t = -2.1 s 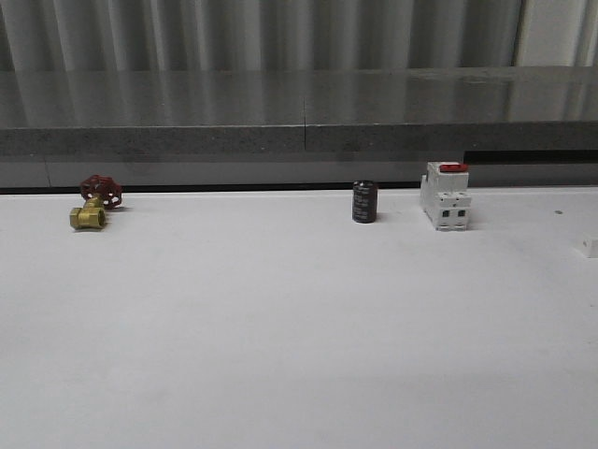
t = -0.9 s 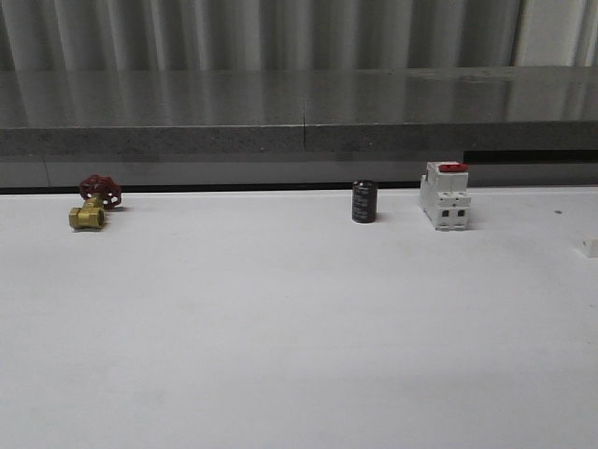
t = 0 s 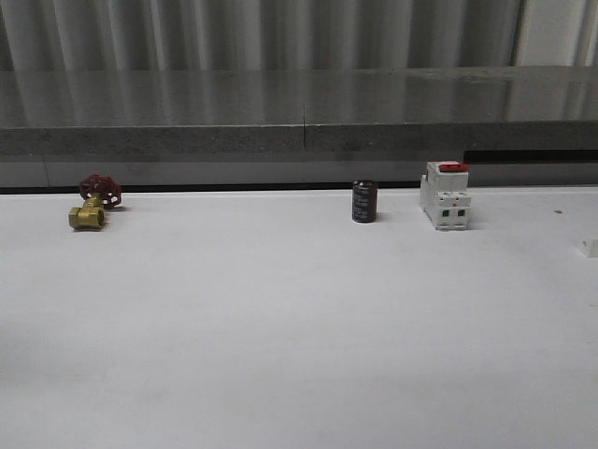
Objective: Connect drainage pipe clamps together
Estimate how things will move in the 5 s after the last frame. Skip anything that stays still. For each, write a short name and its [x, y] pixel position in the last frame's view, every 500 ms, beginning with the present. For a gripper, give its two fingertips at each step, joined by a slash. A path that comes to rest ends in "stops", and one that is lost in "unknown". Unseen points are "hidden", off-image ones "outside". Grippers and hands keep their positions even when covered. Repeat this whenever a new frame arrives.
white half-ring pipe clamp: hidden hidden hidden hidden hidden hidden [192, 268] [192, 277] [192, 284] stops
robot's left gripper: outside outside outside outside outside outside/[16, 194] [148, 265]/[165, 265] [154, 280]/[171, 280] [149, 281]/[186, 281] [147, 206]/[199, 204] outside/[30, 60]

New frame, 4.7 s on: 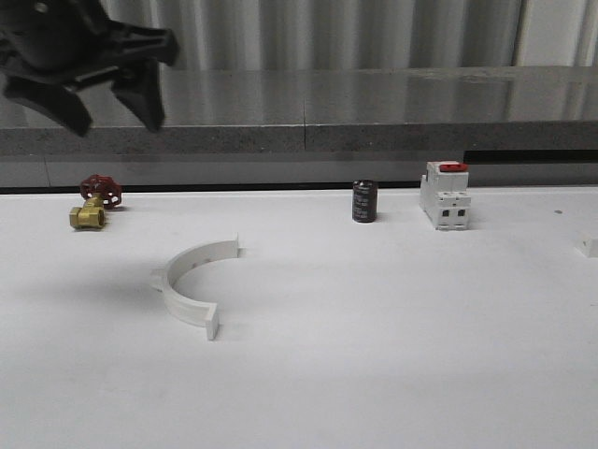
robot's left gripper: [97, 128]/[151, 125] outside outside stops

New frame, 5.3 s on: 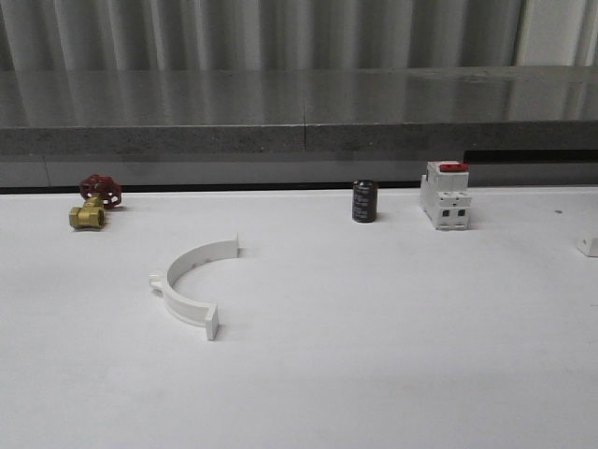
white half-ring pipe clamp: [591, 247] [496, 252] [401, 257] [307, 262] [282, 268] [272, 272] [266, 278] [259, 285] [256, 288] stops
robot's right gripper: outside outside [449, 218]/[474, 219] [329, 257]/[351, 258] [301, 264]/[322, 266] [299, 266]/[320, 267] [294, 271]/[316, 273] [284, 285]/[305, 287] [276, 280]/[297, 282] [267, 277]/[316, 279] [279, 176]/[331, 176]

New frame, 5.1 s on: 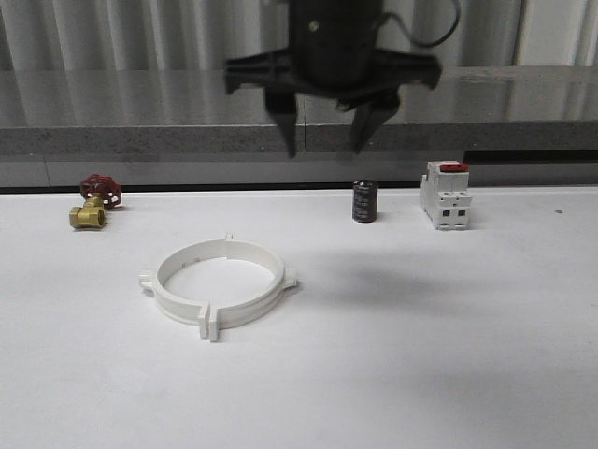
robot's right gripper: [301, 144]/[354, 143] outside outside stops

